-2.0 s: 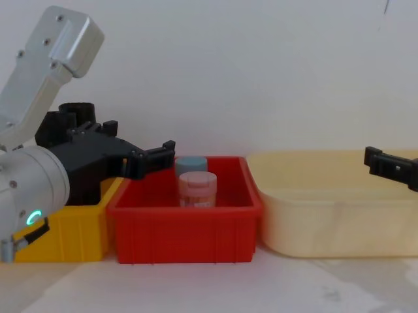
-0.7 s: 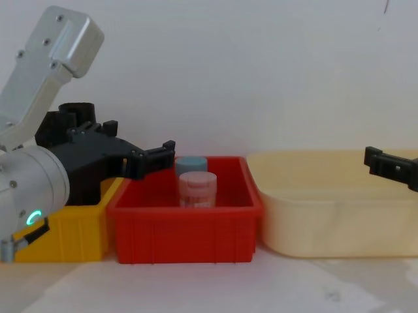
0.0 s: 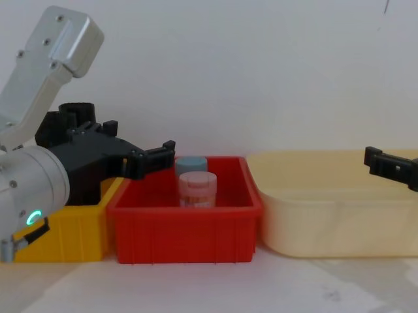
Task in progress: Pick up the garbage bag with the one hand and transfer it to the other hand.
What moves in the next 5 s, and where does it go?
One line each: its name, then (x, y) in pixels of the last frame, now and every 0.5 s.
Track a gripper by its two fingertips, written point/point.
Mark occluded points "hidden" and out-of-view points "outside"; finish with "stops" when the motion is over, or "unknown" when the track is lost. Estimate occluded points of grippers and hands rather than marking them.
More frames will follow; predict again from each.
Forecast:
robot's left gripper: (120, 125)/(174, 147) (120, 125)/(174, 147) (120, 125)/(174, 147) (120, 125)/(174, 147) (120, 125)/(174, 147) (120, 125)/(174, 147) (120, 125)/(174, 147) (120, 125)/(174, 147) (120, 125)/(174, 147) (125, 121)/(178, 144) (91, 83)/(144, 109)
robot's right gripper: (368, 153)/outside (368, 153)/outside (368, 153)/outside (368, 153)/outside (368, 153)/outside (368, 153)/outside (368, 153)/outside (368, 153)/outside (368, 153)/outside (359, 152)/(417, 143) (326, 122)/(376, 115)

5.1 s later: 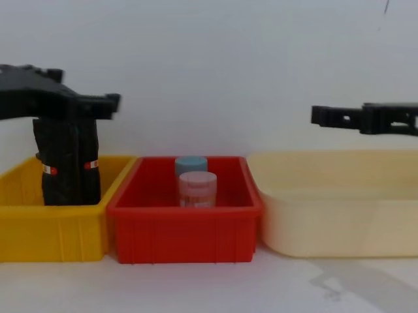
robot's left gripper: (69, 76)/(122, 102) outside/(41, 97) outside/(22, 123) outside/(36, 139) (17, 129)/(62, 133) (35, 125)/(79, 129) (51, 123)/(93, 128) (56, 123)/(97, 127) stops
robot's right gripper: (317, 115)/(366, 109) (272, 98)/(318, 95) (245, 103)/(290, 99) (242, 107)/(287, 100) (245, 103)/(289, 96) (249, 101)/(293, 95) (249, 106)/(291, 102) (217, 121)/(257, 118) (184, 145)/(224, 139) (172, 162)/(212, 151) (176, 166)/(215, 154)

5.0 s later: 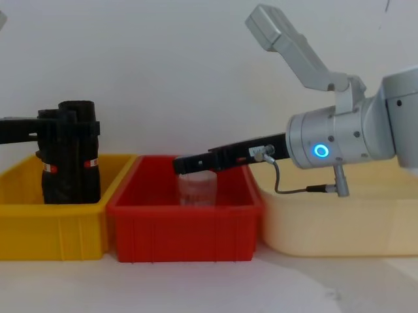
black garbage bag roll: (61, 173) (61, 173) (61, 173) (61, 173) (62, 173) (63, 172) (62, 172) (62, 171) (72, 122) (83, 73) (130, 37)
pink-lidded toothpick jar: (198, 202) (198, 202) (198, 202) (198, 202) (197, 202) (197, 202) (197, 202) (197, 202) (204, 165) (211, 129) (266, 85)
robot's left gripper: (58, 123)/(99, 127) (58, 123)/(99, 127) (58, 123)/(99, 127) (58, 123)/(99, 127) (58, 123)/(99, 127) (64, 123)/(94, 127) (68, 124)/(89, 126) (69, 123)/(86, 125) (63, 90)/(79, 90) (77, 25)/(94, 22) outside
robot's right gripper: (176, 166)/(215, 154) (171, 176)/(209, 164) (170, 181)/(208, 168) (173, 181)/(206, 168) (177, 179)/(201, 170) (177, 180)/(201, 170) (177, 180)/(201, 170) (177, 179)/(201, 169) (175, 152)/(200, 143) (193, 99)/(217, 92) (249, 53)/(275, 46)

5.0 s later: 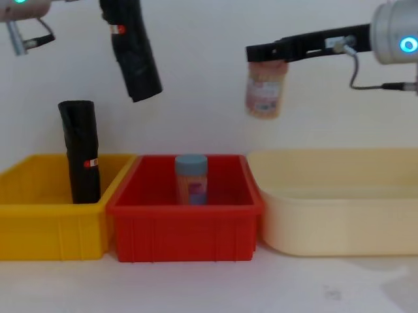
black garbage bag roll: (130, 37) (174, 31) (209, 37) (219, 39) (228, 41) (236, 42) stops
pink-lidded toothpick jar: (266, 85) (317, 76) (349, 87) (358, 122) (367, 157) (375, 185) stops
robot's right gripper: (249, 53)/(275, 46) (300, 43)/(326, 35) (330, 56)/(358, 46) (351, 69)/(391, 55) (354, 72)/(398, 56) (323, 67)/(365, 48) (275, 56)/(316, 36) (270, 47)/(313, 30) (259, 49)/(301, 34) (243, 48)/(285, 32) (228, 51)/(269, 34)

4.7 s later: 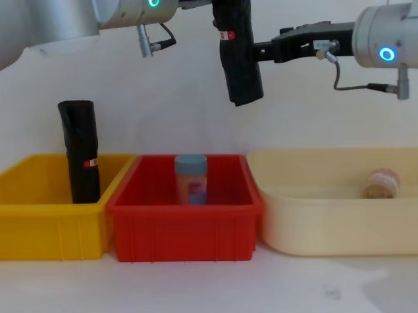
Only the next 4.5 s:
black garbage bag roll: (236, 42) (236, 42) (236, 42) (235, 42) (234, 42) (235, 42) (254, 44) (308, 52) (377, 90) (415, 194)
robot's right gripper: (238, 51)/(279, 34) (223, 51)/(263, 33) (210, 47)/(249, 30) (212, 42)/(236, 32) (212, 42)/(233, 33) (212, 41)/(232, 33) (227, 42)/(248, 34) (284, 49)/(306, 41) (358, 59)/(387, 51) (385, 65)/outside

